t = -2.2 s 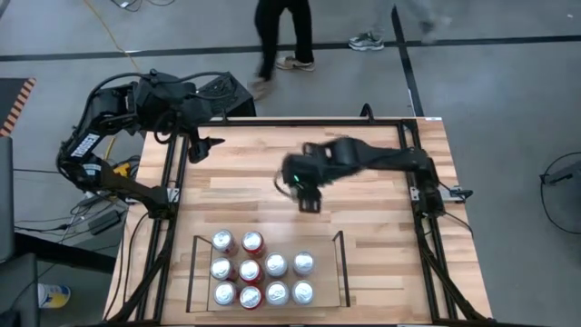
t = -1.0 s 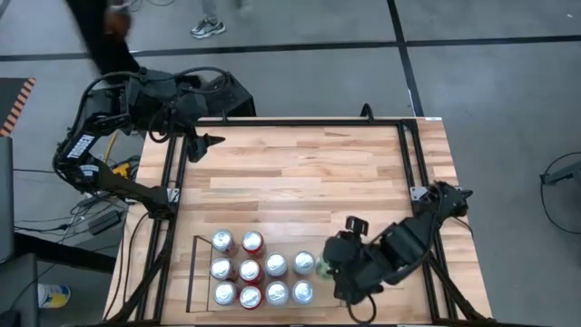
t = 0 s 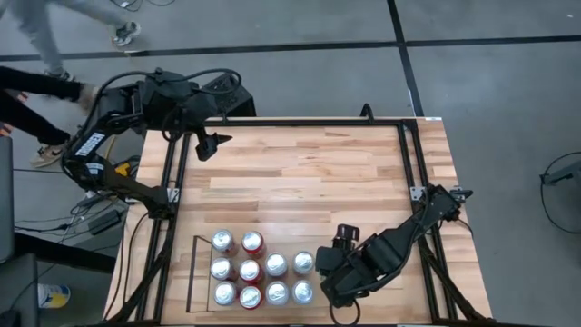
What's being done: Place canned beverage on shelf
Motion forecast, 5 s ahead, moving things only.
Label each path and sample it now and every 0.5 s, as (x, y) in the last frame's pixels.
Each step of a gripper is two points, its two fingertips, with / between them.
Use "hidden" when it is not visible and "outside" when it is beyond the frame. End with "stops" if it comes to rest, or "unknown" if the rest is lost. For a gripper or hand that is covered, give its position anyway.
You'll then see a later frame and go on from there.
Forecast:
robot's left gripper: (224, 112)/(232, 136) (224, 112)/(233, 136) (225, 111)/(233, 136) (225, 111)/(233, 136) (226, 110)/(234, 134) (226, 110)/(234, 134) (226, 110)/(234, 135) (226, 110)/(234, 135) (226, 110)/(234, 135) (235, 121)/(236, 144) (205, 107)/(207, 131)
robot's right gripper: (330, 273)/(332, 254) (324, 273)/(328, 255) (325, 279)/(329, 262) (324, 281)/(329, 264) (324, 278)/(328, 261) (324, 277)/(328, 260) (322, 279)/(326, 262) (324, 285)/(328, 259) (327, 284)/(331, 254) (327, 258)/(328, 224) (360, 196)/(362, 163)

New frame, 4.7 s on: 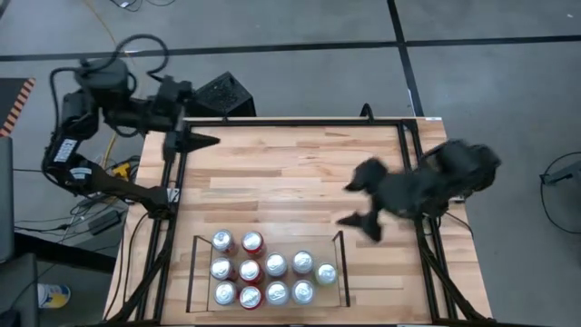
robot's left gripper: (226, 114)/(223, 138) (187, 117)/(182, 145) (165, 137)/(159, 161) (189, 150)/(187, 171) (204, 165)/(203, 182) (217, 172)/(214, 189) (228, 187)/(223, 205) (229, 186)/(228, 204) stops
robot's right gripper: (337, 224)/(343, 195) (374, 178)/(373, 143) (395, 171)/(392, 140) (404, 176)/(395, 151) (401, 184)/(392, 162) (386, 209)/(377, 183) (379, 216)/(370, 190) (371, 218)/(365, 192) (367, 215)/(363, 190) stops

